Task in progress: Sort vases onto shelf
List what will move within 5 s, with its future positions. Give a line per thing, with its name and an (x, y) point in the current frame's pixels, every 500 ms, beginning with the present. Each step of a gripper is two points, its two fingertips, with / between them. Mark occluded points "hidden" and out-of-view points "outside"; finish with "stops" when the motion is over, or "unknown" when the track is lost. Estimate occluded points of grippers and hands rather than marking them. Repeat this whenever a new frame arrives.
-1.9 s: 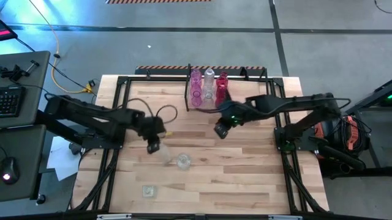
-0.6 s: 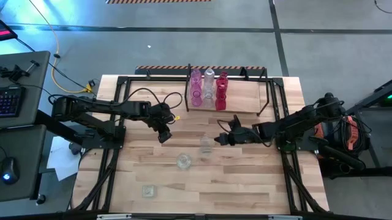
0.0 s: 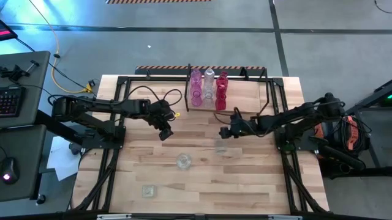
clear glass bottle vase: (221, 145) (232, 146) (235, 149) (236, 151) (236, 153) (236, 155) (235, 157) (236, 159) (236, 162) stops
robot's right gripper: (219, 133)/(225, 132) (225, 136)/(232, 135) (230, 139)/(232, 138) (225, 140)/(229, 140) (232, 135)/(238, 135) (236, 140)/(242, 142) (234, 144)/(239, 146) (233, 151)/(239, 152) (235, 153)/(240, 154) (238, 154)/(238, 154) (239, 154)/(239, 154)

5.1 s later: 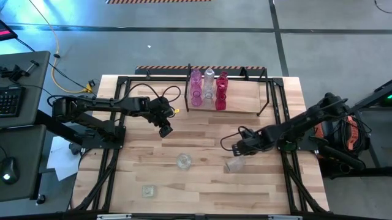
clear glass bottle vase: (236, 164) (236, 166) (235, 163) (232, 156) (229, 151) (227, 147) (226, 143) (221, 141) (219, 138) (218, 134) (215, 131)
robot's left gripper: (170, 125)/(173, 130) (170, 125)/(173, 130) (170, 125)/(173, 130) (170, 126)/(174, 130) (177, 129)/(180, 133) (194, 127)/(197, 130) (202, 127)/(205, 130) (202, 128)/(204, 131) (201, 133)/(204, 135) (206, 133)/(210, 135) (208, 130)/(211, 131)
robot's right gripper: (242, 153)/(242, 153) (247, 147)/(247, 147) (255, 153)/(260, 150) (254, 153)/(256, 152) (251, 146)/(254, 146) (240, 141)/(243, 141) (233, 140)/(236, 139) (227, 138)/(229, 138) (225, 135)/(227, 135) (224, 130)/(226, 128) (223, 129)/(225, 128)

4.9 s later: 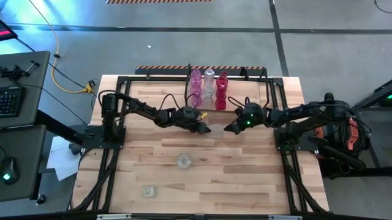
clear glass bottle vase: (216, 131) (212, 130) (211, 130) (216, 134) (233, 131) (239, 111) (244, 101) (245, 94) (246, 90) stops
robot's left gripper: (208, 130)/(211, 131) (208, 130)/(211, 131) (205, 132)/(209, 133) (209, 131)/(212, 133) (210, 121)/(212, 123) (193, 103)/(197, 106) (187, 101)/(190, 104) stops
robot's right gripper: (224, 129)/(226, 127) (217, 131)/(219, 129) (217, 131)/(217, 130) (223, 136)/(223, 136) (239, 132)/(239, 132) (245, 110)/(245, 109) (247, 102)/(247, 101) (248, 91)/(248, 91) (249, 87)/(249, 86) (248, 86)/(248, 85) (245, 87)/(247, 84)

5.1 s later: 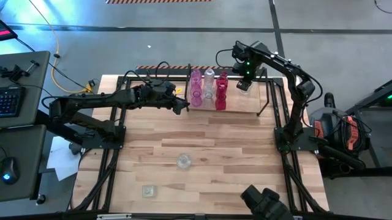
robot's left gripper: (186, 101)/(190, 103) (186, 101)/(190, 104) (183, 100)/(187, 103) (162, 96)/(167, 100) (155, 110)/(158, 112) (154, 111)/(157, 114) (155, 111)/(157, 115) (154, 111)/(157, 115) (155, 111)/(157, 115) (155, 111)/(158, 113) (156, 110)/(159, 111)
robot's right gripper: (245, 87)/(247, 84) (243, 78)/(246, 74) (228, 83)/(230, 79) (196, 100)/(198, 97) (190, 122)/(193, 119) (191, 143)/(194, 141) (189, 155)/(192, 154) (186, 152)/(190, 151) (195, 152)/(198, 149) (192, 146)/(194, 142) (193, 148)/(195, 144)

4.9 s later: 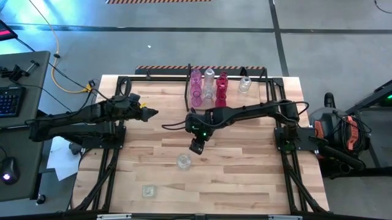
round clear glass vase: (184, 161) (184, 161) (184, 161) (184, 161) (184, 161) (186, 161) (187, 161) (193, 158) (202, 153) (213, 142) (232, 124)
robot's left gripper: (155, 110)/(158, 112) (158, 113)/(160, 116) (158, 118)/(160, 121) (159, 119)/(160, 122) (159, 119)/(160, 122) (159, 119)/(160, 122) (159, 119)/(160, 122) (159, 119)/(160, 122) (159, 121)/(160, 125) stops
robot's right gripper: (194, 147)/(195, 143) (186, 152)/(189, 148) (188, 156)/(190, 152) (185, 156)/(187, 152) (184, 160)/(186, 155) (185, 161)/(187, 156) (187, 159)/(187, 158) (195, 158)/(195, 157) (207, 144)/(207, 144) (215, 134)/(215, 133) (227, 110)/(227, 110)

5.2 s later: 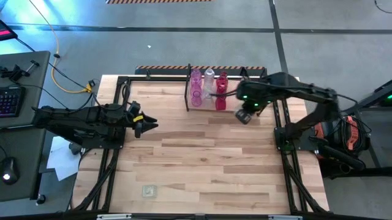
round clear glass vase: (241, 116) (245, 108) (249, 101) (248, 99) (247, 98) (246, 97) (243, 98) (243, 98) stops
robot's left gripper: (157, 121)/(158, 125) (157, 116)/(159, 119) (157, 115)/(160, 117) stops
robot's right gripper: (243, 110)/(243, 110) (247, 106)/(247, 106) (250, 96)/(250, 96) (245, 94)/(245, 93) (247, 92)/(248, 92) (247, 92)/(248, 91) (245, 94)/(246, 93) (246, 92)/(247, 91) (246, 90)/(247, 90) (248, 89)/(249, 88) (248, 88)/(249, 87)

